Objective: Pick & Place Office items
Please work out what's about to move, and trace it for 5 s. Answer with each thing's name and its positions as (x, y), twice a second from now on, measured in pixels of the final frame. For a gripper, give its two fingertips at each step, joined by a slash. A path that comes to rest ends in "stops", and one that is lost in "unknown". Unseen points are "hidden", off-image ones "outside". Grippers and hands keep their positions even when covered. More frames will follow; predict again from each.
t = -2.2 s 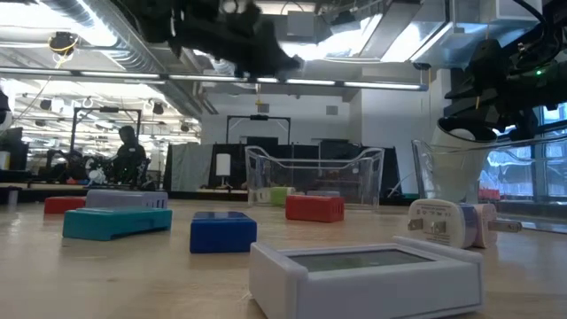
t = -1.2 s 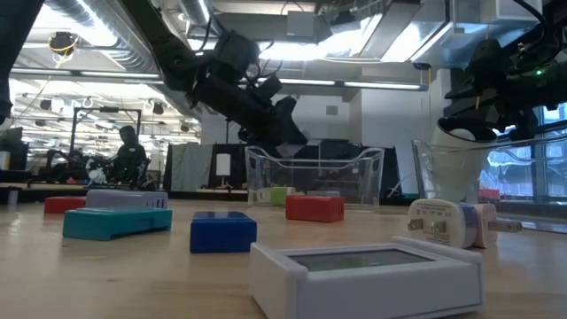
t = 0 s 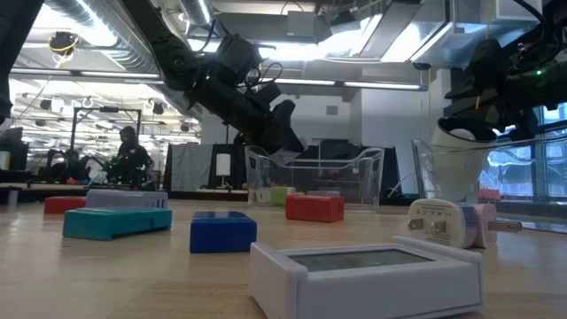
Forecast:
small white charger: (288, 152) (291, 197) stops
flat red device: (66, 205) (66, 205) (66, 205) (66, 205) (66, 205) (66, 205) (64, 205) (120, 170) (210, 118) (266, 97) (322, 76)
robot's left gripper: (289, 155)/(302, 151) (293, 148)/(308, 141) (286, 116)/(302, 105) (226, 122)/(247, 109) (110, 143)/(140, 142) (44, 180)/(91, 187) (38, 212)/(92, 211) (61, 209)/(90, 209) (218, 116)/(237, 106) outside (338, 14)/outside
robot's right gripper: (446, 96)/(458, 115) (446, 96)/(458, 115) (446, 96)/(458, 115) (446, 96)/(458, 115) (446, 96)/(458, 115) (446, 96)/(458, 115) (446, 96)/(458, 115) (446, 96)/(458, 115) (446, 96)/(458, 115) (441, 86)/(447, 111) (441, 52)/(436, 84)

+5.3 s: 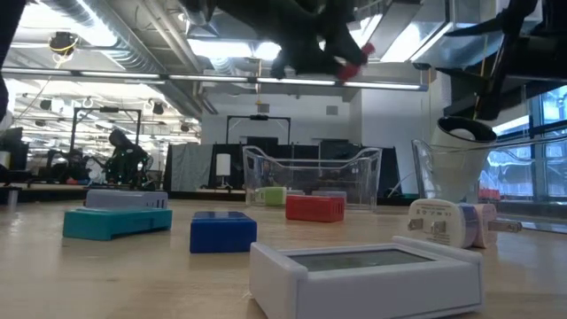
flat red device: (355, 63) (355, 79) (351, 92) (346, 98) (344, 103) (353, 112) (408, 104) (479, 129) (502, 164) (502, 185) (502, 201)
robot's left gripper: (351, 73)/(365, 63) (351, 92)/(366, 83) (344, 104)/(359, 98) (343, 106)/(357, 100) (337, 109)/(352, 105) (343, 108)/(364, 97) (339, 97)/(363, 80) (316, 127)/(341, 113) (267, 163)/(279, 144) (185, 180)/(176, 168) (141, 187)/(101, 189)
robot's right gripper: (446, 34)/(437, 67) (416, 32)/(415, 64) (372, 51)/(382, 81) (339, 70)/(353, 99) (343, 91)/(348, 100) (348, 99)/(353, 107) (387, 93)/(391, 101) (506, 120)/(509, 126) (493, 165)/(496, 166) (496, 190)/(499, 188) (503, 193)/(508, 191)

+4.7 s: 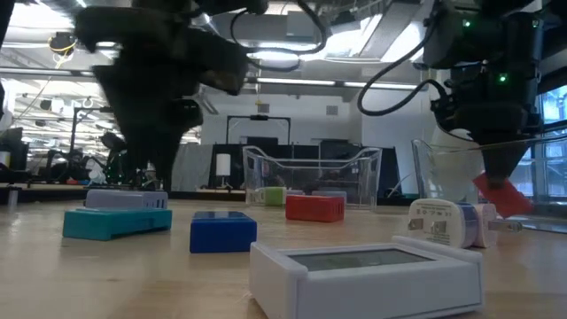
flat red device: (502, 194) (502, 206) stops
lavender USB charger: (127, 203) (132, 193) (144, 192) (172, 173) (249, 102) (337, 18) hidden hidden hidden hidden hidden
robot's left gripper: (162, 181)/(143, 171) (136, 196)/(93, 202) (143, 207)/(110, 215) (139, 205)/(123, 207) (272, 132)/(270, 131) (338, 35)/(344, 25) outside outside outside outside outside
robot's right gripper: (498, 191)/(501, 189) (505, 193)/(513, 191) (505, 194)/(513, 191) (519, 194)/(525, 191) (477, 130)/(481, 129) (418, 49)/(421, 57) (396, 10)/(400, 18) outside outside outside outside

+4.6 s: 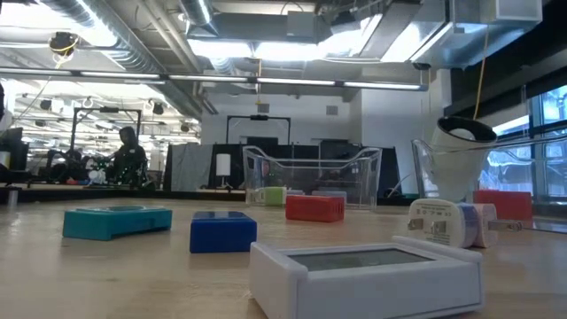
lavender USB charger: hidden hidden hidden hidden (336, 104) (328, 151) (327, 184) (331, 192) stops
red USB charger: (315, 208) (315, 208) (315, 208) (315, 208) (315, 208) (315, 208) (315, 208) (315, 208) (315, 208) (318, 202) (327, 188)
robot's left gripper: outside outside outside outside outside outside outside outside (303, 31)/(323, 18) (331, 152)/(327, 159) (326, 201)/(317, 211)
robot's right gripper: outside outside outside (358, 43)/(362, 48) (323, 111)/(327, 114) (319, 166)/(324, 167) (319, 179)/(326, 179) (336, 162)/(347, 161) (384, 77)/(393, 82) (415, 39)/(423, 51) (422, 28)/(428, 43)

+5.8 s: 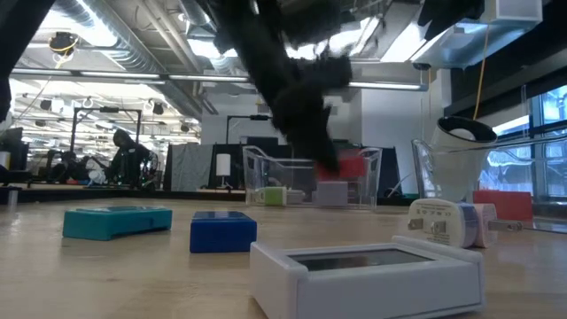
red USB charger: (341, 165) (324, 1) hidden hidden hidden (303, 4) (324, 6) (331, 4) (336, 4) (340, 9) (352, 35)
robot's left gripper: (332, 174)/(338, 174) (323, 5)/outside outside outside outside (303, 8)/(321, 8) (315, 15)/(331, 17) (323, 4)/(338, 8) outside/(341, 7) outside/(341, 4) (297, 9)/(323, 12)
robot's right gripper: (423, 26)/(429, 40) (417, 29)/(425, 40) (411, 24)/(417, 35) (395, 9)/(400, 22) outside/(383, 5) outside outside/(354, 11) outside/(349, 24) (326, 0)/(337, 24) (326, 1)/(331, 13) (339, 37)/(345, 45)

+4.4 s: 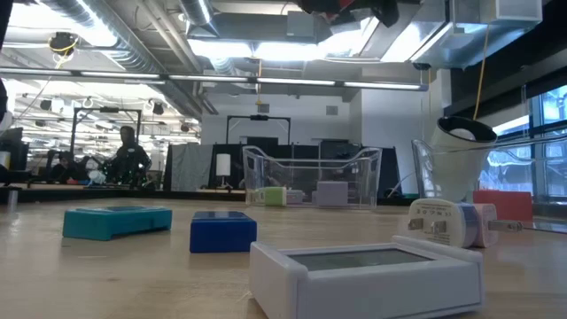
red USB charger: (338, 4) (349, 30) (347, 73) (342, 120) (337, 167) (306, 192) (306, 198) stops
robot's left gripper: outside/(340, 6) (304, 5)/(328, 9) (302, 18)/(331, 5) (310, 4)/outside (277, 0)/outside (171, 65)/(174, 35) (73, 104)/outside outside outside outside (124, 150)/(102, 156)
robot's right gripper: (326, 1)/(331, 14) (335, 27)/(340, 37) (337, 92)/(344, 97) (333, 158)/(340, 160) (328, 169)/(337, 171) (326, 150)/(339, 155) (339, 81)/(350, 93) (345, 62)/(358, 77) (345, 64)/(359, 78) (346, 65)/(360, 78) (344, 60)/(356, 76)

